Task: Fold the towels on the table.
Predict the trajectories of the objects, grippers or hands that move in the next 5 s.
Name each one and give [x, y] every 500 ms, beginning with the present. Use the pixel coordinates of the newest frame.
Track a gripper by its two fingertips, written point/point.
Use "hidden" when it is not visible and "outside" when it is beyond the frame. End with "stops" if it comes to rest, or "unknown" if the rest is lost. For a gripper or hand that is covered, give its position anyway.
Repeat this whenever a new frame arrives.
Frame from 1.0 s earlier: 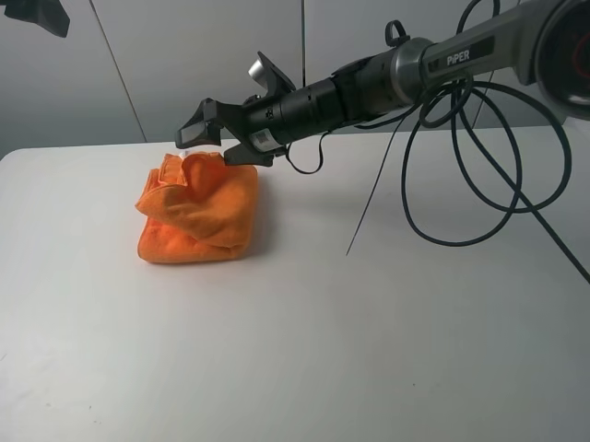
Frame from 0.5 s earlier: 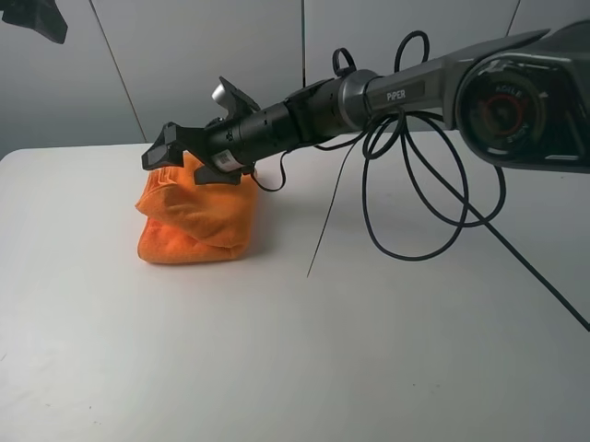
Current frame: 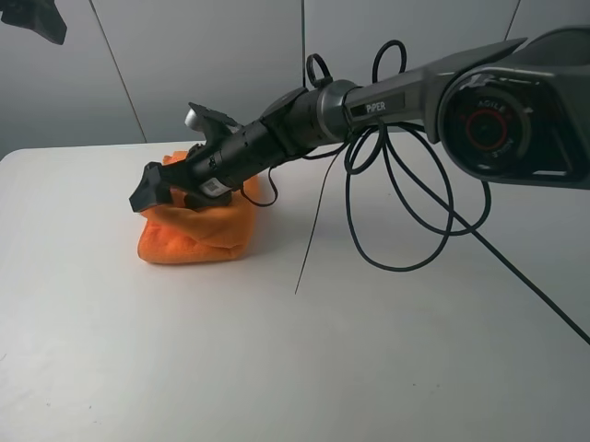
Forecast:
right gripper: [132, 206]/[185, 203] [137, 203]/[189, 193] [138, 179]/[190, 171] [228, 134]/[280, 132] [415, 58]/[462, 74] [498, 0]/[538, 4] outside outside outside outside outside

